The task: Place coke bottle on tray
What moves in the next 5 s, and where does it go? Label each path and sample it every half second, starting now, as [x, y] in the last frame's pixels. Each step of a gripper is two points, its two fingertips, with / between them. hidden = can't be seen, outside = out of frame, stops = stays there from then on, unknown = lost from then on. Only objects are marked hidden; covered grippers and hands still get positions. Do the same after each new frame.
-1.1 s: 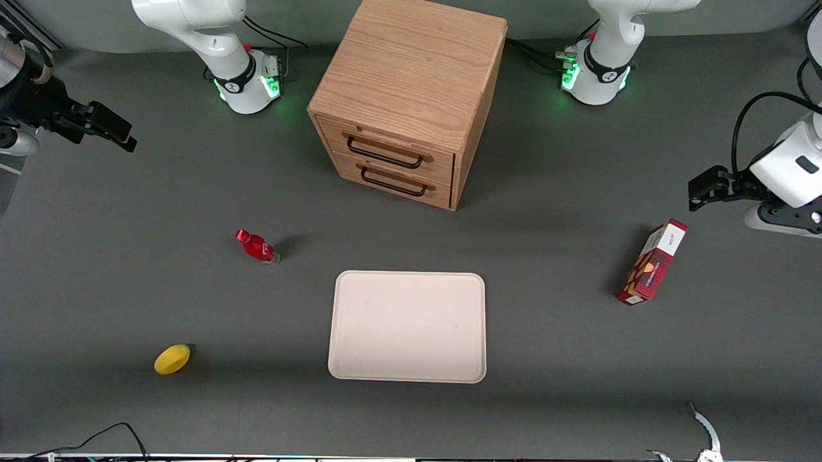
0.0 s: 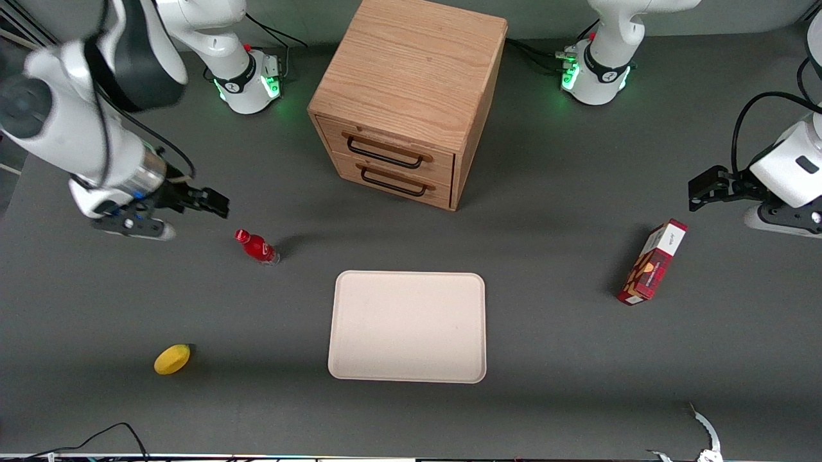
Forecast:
red coke bottle: [259, 248] [259, 248] [259, 248] [258, 247] [241, 244] [265, 277] [288, 311] [309, 337] [323, 343] [336, 349] [343, 352]
left gripper: [229, 201]/[226, 216] [245, 218]/[241, 230] [259, 233]/[254, 244] [252, 231]/[248, 241] [234, 226]/[230, 238] [256, 262]/[251, 273] [278, 298]/[272, 309] [299, 327]/[292, 337] [316, 335]/[310, 345] [333, 344]/[328, 353] [311, 319]/[306, 329]

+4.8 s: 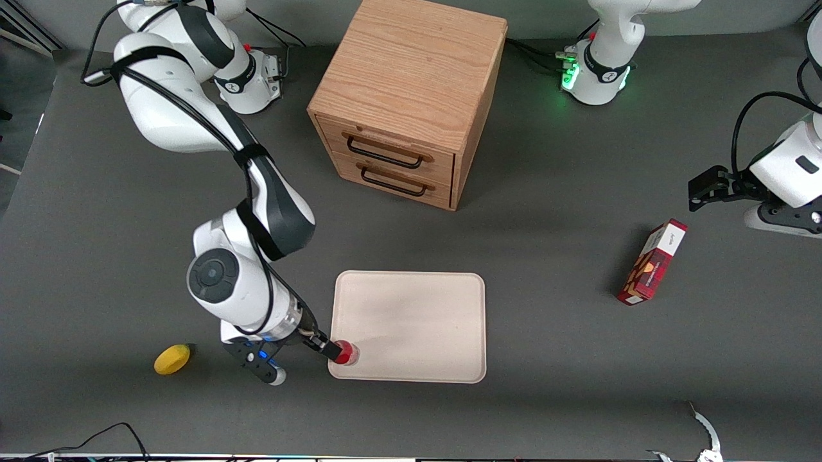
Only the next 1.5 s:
left gripper: [342, 348]/[337, 357] [279, 289]/[275, 299] [217, 231]/[213, 242] [159, 177]/[155, 189]

